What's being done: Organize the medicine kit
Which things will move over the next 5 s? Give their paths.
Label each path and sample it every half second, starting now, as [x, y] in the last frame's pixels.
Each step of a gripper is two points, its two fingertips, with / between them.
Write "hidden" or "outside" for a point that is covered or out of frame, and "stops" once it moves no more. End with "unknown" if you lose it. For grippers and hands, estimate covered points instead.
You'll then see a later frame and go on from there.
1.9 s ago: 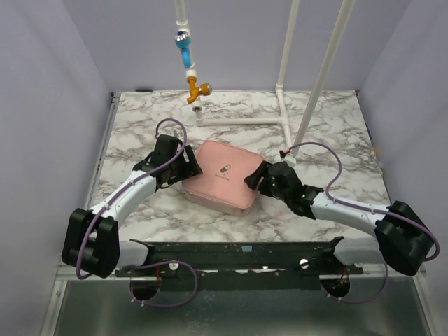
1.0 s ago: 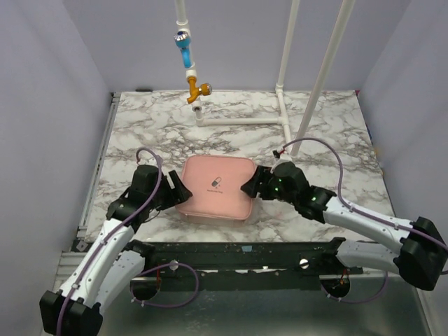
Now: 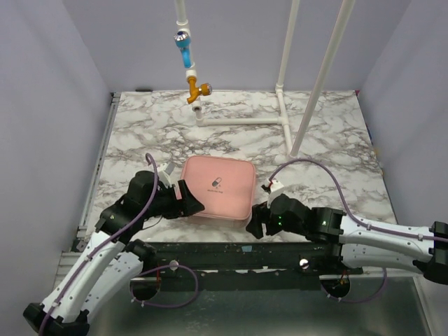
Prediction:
robot's left gripper: [188, 208]/[203, 206] [202, 205]/[217, 203] [205, 203]/[219, 201] [206, 205]/[220, 202] [206, 205]/[220, 202] [205, 205]/[219, 202] [197, 210]/[212, 205] [194, 225]/[207, 215] [195, 218]/[206, 209] [201, 210]/[202, 210] [201, 211]/[202, 210]
robot's right gripper: [247, 227]/[261, 220] [240, 234]/[253, 228] [240, 225]/[249, 223] [238, 222]/[244, 221] [241, 221]/[241, 221] [239, 222]/[239, 222] [223, 229]/[223, 229] [219, 229]/[219, 229] [216, 230]/[216, 230] [217, 231]/[217, 231] [227, 231]/[227, 231]

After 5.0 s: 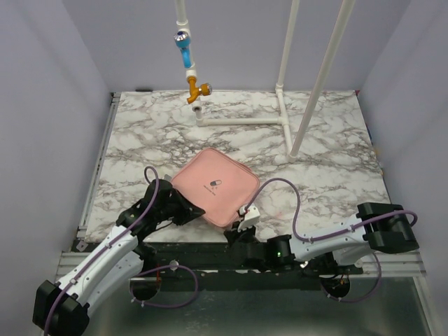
pink medicine bag: [216, 188] [213, 187] [211, 186] [211, 187] [215, 188] [214, 189] [204, 191] [205, 190] [213, 188] stops
robot's left gripper: [201, 211]/[202, 210] [201, 209]/[201, 209] [200, 210]/[201, 210] [200, 212]/[200, 212] [195, 211]/[202, 207] [196, 224]/[205, 219] [194, 235]/[203, 227] [191, 232]/[199, 224] [180, 213]/[190, 204] [178, 209]/[188, 201] [186, 230]/[194, 221]
robot's right gripper: [227, 231]/[227, 231] [233, 222]/[233, 222] [247, 201]/[247, 201] [256, 183]/[256, 183] [259, 188]/[259, 188] [255, 199]/[255, 199] [240, 209]/[240, 209] [239, 216]/[239, 216] [235, 229]/[235, 229] [230, 231]/[230, 231] [227, 229]/[227, 229]

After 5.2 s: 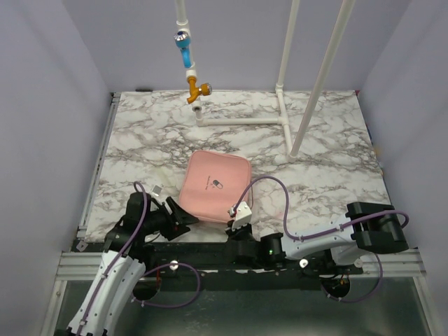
robot's left gripper: [190, 228]/[197, 219] [192, 221]/[200, 212] [192, 212]/[201, 203] [192, 211]/[201, 202] [192, 210]/[201, 202] [192, 209]/[201, 201] [191, 209]/[200, 201] [186, 204]/[196, 195] [184, 202]/[193, 194] [190, 212]/[199, 204] [201, 207]/[201, 207]
robot's right gripper: [227, 228]/[227, 228] [231, 231]/[240, 228] [230, 230]/[246, 226] [226, 219]/[240, 218] [230, 217]/[236, 216] [234, 215]/[234, 215] [234, 215]/[234, 215] [220, 224]/[220, 224] [212, 228]/[212, 228] stops

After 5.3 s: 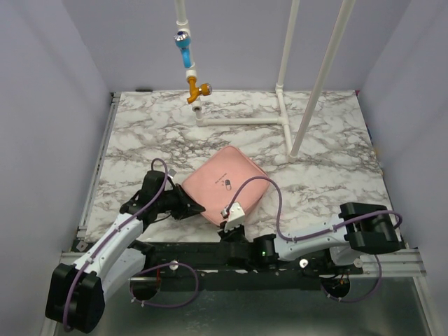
pink medicine bag: [226, 188] [225, 188] [222, 186] [220, 187] [220, 187] [220, 187] [219, 187] [218, 186] stops
robot's right gripper: [220, 229]/[220, 229] [229, 230]/[229, 230] [235, 227]/[235, 227] [262, 207]/[262, 207] [244, 216]/[255, 214] [226, 226]/[239, 222] [216, 233]/[230, 227] [218, 226]/[225, 224] [215, 225]/[222, 223] [213, 225]/[219, 223] [215, 223]/[216, 223]

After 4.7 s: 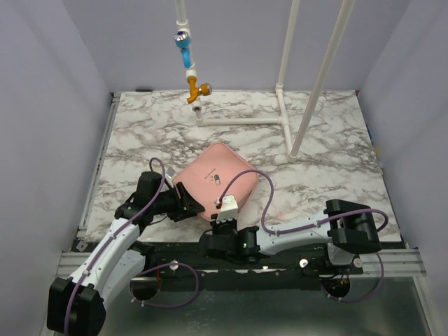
robot's left gripper: [197, 212]/[204, 208] [197, 212]/[204, 207] [199, 211]/[204, 208] [201, 210]/[201, 210] [202, 211]/[202, 211] [200, 214]/[200, 213] [199, 215]/[199, 215] [193, 219]/[201, 215] [199, 226]/[205, 222] [209, 237]/[218, 234] [204, 229]/[215, 224]
robot's right gripper: [214, 224]/[218, 223] [217, 221]/[217, 221] [217, 223]/[217, 223] [220, 224]/[220, 224] [230, 221]/[230, 221] [249, 200]/[249, 200] [260, 180]/[260, 180] [263, 182]/[263, 182] [258, 194]/[258, 194] [250, 200]/[250, 200] [249, 202]/[249, 202]

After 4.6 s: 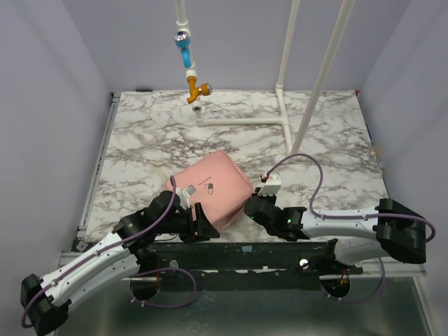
robot's left gripper: [210, 238]/[219, 234] [199, 223]/[210, 218] [186, 209]/[197, 201] [177, 198]/[188, 190] [176, 215]/[186, 207] [181, 222]/[191, 214] [182, 219]/[192, 210] [188, 213]/[188, 213] stops
robot's right gripper: [250, 200]/[250, 200] [248, 206]/[248, 206] [234, 225]/[234, 225] [220, 230]/[220, 230] [221, 230]/[221, 230] [224, 231]/[224, 231] [224, 231]/[224, 231] [228, 231]/[228, 231] [235, 229]/[239, 228] [220, 232]/[232, 229] [211, 230]/[223, 228]

